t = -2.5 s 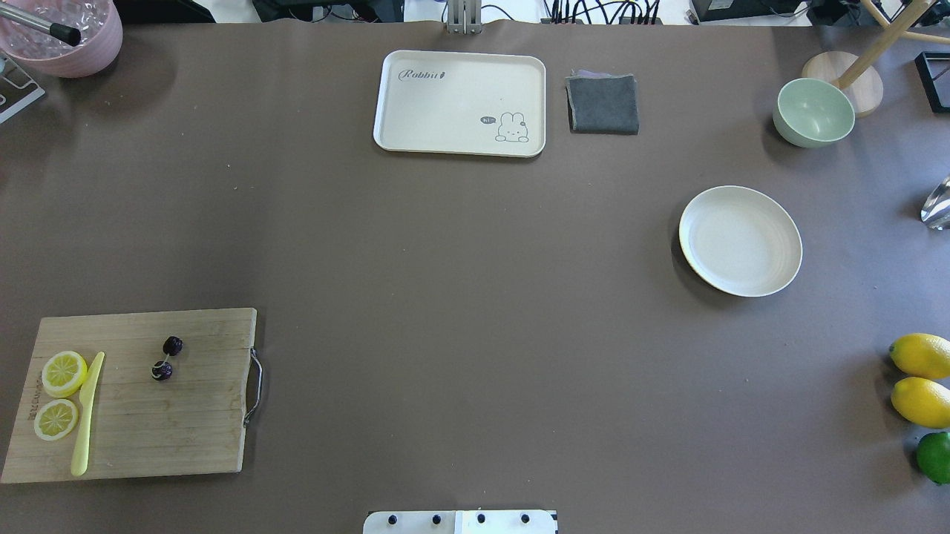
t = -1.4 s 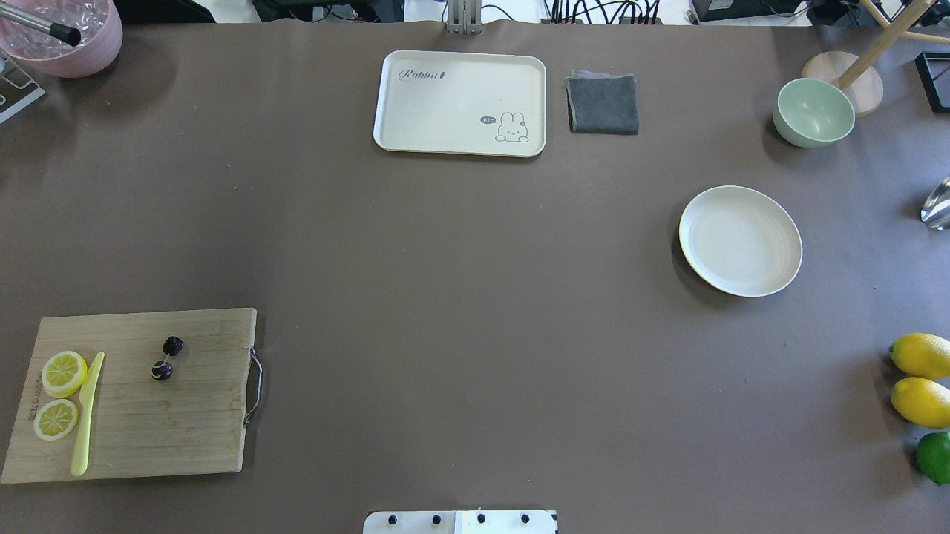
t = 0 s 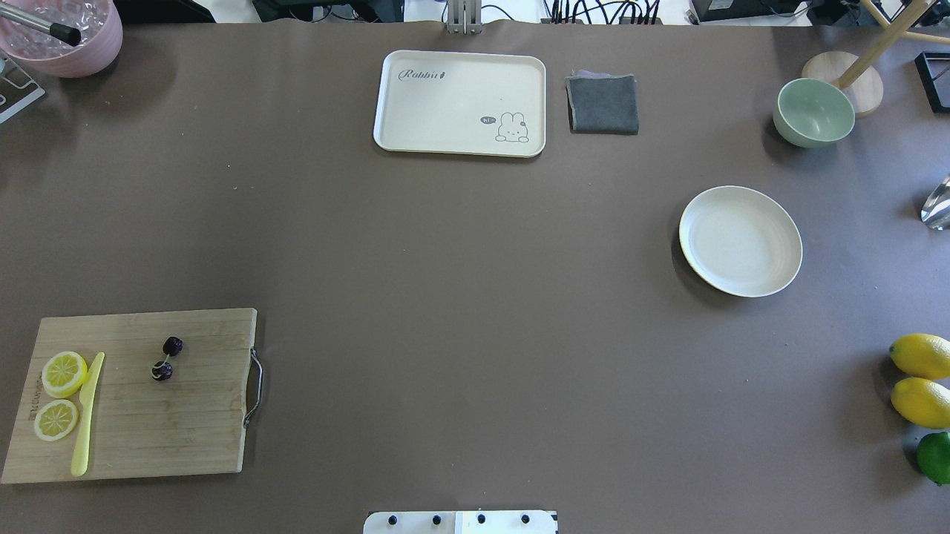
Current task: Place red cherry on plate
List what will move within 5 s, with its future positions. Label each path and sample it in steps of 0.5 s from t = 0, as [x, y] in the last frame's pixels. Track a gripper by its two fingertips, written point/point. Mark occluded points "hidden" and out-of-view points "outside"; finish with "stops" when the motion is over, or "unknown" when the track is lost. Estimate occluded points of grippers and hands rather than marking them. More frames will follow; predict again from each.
round cream plate: [741, 240] [739, 240] [737, 240] [734, 240] [717, 235] [624, 215] [499, 234] [447, 266] [443, 274] [438, 282] [435, 286]
robot's left gripper: outside outside outside outside outside outside outside outside outside outside [69, 237]/[119, 242]
robot's right gripper: outside [828, 216]/[876, 221] [775, 237]/[814, 243] [778, 243]/[790, 246] [774, 240]/[776, 241] [689, 221]/[691, 222] [556, 245]/[558, 246] [498, 290]/[500, 291] [484, 278]/[507, 285] [526, 204]/[582, 220] [712, 136]/[774, 141]

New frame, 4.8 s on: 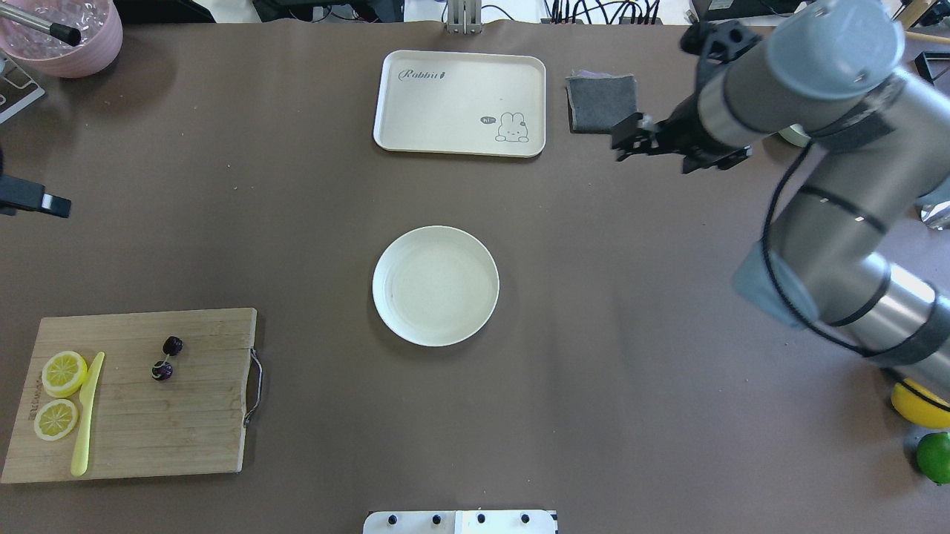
pair of dark red cherries: [168, 357] [168, 357] [168, 357] [168, 357] [168, 357] [172, 355] [184, 347] [296, 305] [402, 276] [456, 284] [473, 292]
robot's left gripper: [17, 206]/[66, 209] [113, 279]/[161, 287] [134, 327]/[173, 337] [150, 352]/[173, 359] [144, 364]/[161, 369] [154, 370]/[160, 372] [174, 359]/[175, 359] [296, 312]/[297, 312] [401, 280]/[401, 280] [438, 293]/[453, 293] [399, 282]/[453, 280]
robot's right gripper: [616, 159]/[676, 170] [827, 131]/[889, 131] [911, 151]/outside [920, 158]/outside [922, 160]/outside [923, 161]/outside [927, 165]/outside outside outside outside outside

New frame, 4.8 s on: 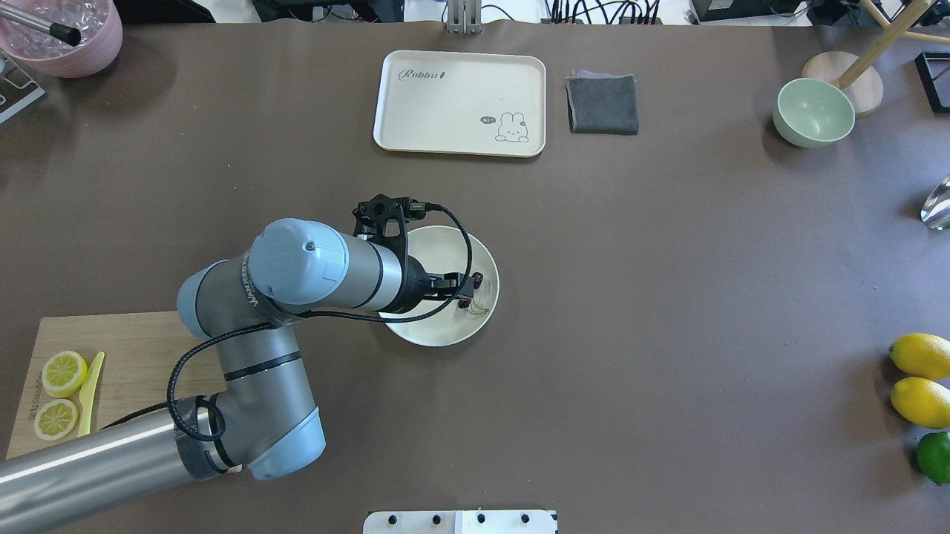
robot's left gripper: [424, 292]/[463, 291] [347, 243]/[405, 241] [142, 126]/[210, 136] outside outside outside outside outside stops

